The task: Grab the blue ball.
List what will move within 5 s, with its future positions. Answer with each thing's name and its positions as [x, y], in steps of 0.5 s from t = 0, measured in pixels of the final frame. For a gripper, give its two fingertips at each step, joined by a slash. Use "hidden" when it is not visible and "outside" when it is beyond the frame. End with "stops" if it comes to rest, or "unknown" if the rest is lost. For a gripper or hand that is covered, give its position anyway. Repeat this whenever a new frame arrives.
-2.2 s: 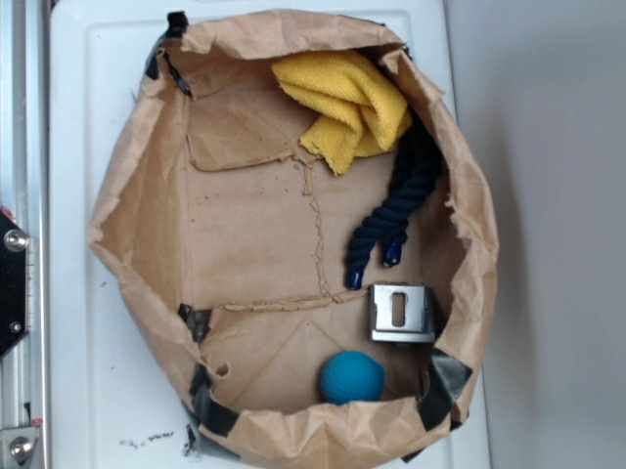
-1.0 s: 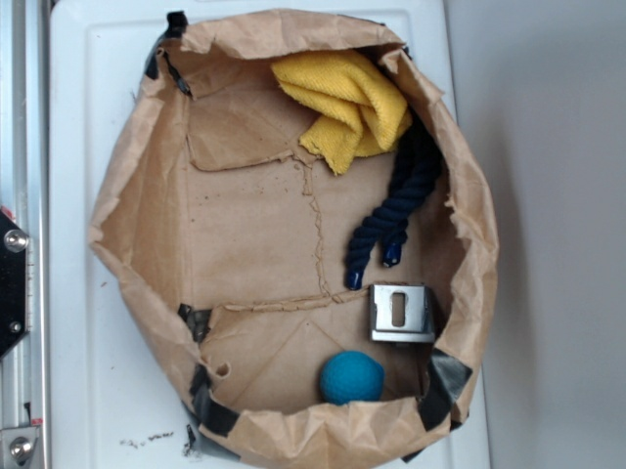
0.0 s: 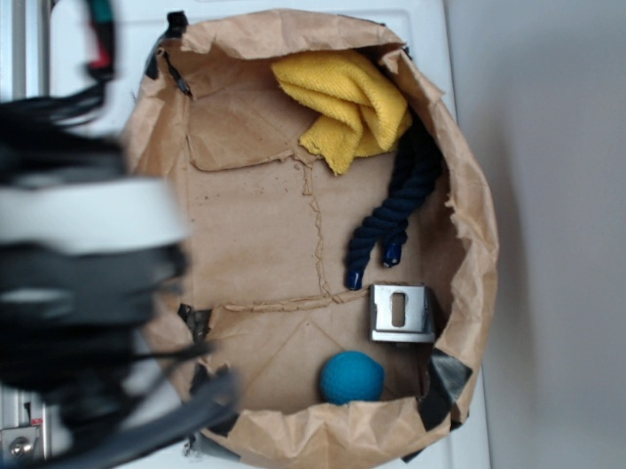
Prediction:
black robot gripper: [44, 357]/[54, 230] [323, 319]/[364, 205] [439, 291]/[487, 181] [402, 292]/[455, 186] [338, 290]/[403, 197] [278, 284]/[361, 214] [249, 303]/[341, 243] [248, 345]/[347, 289] [289, 383]/[396, 342] [341, 340]/[451, 327] [315, 281]/[419, 278]

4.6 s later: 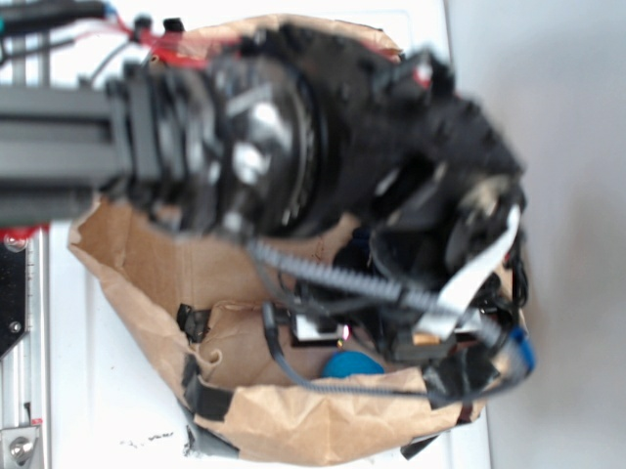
blue ball: [353, 380] [354, 381] [353, 381] [353, 380] [352, 380] hidden hidden hidden hidden hidden [285, 331]
silver metal bracket: hidden [402, 314] [402, 314] [402, 314] [402, 314] hidden hidden hidden [401, 284] stops
black robot gripper: [340, 332]/[452, 324] [310, 282]/[413, 280] [284, 286]/[383, 286] [258, 289]/[353, 292] [249, 301]/[343, 306] [266, 325]/[365, 333] [282, 350]/[387, 360] [303, 368]/[400, 368] [313, 371]/[388, 366] [302, 371]/[370, 363] [249, 330]/[319, 318]

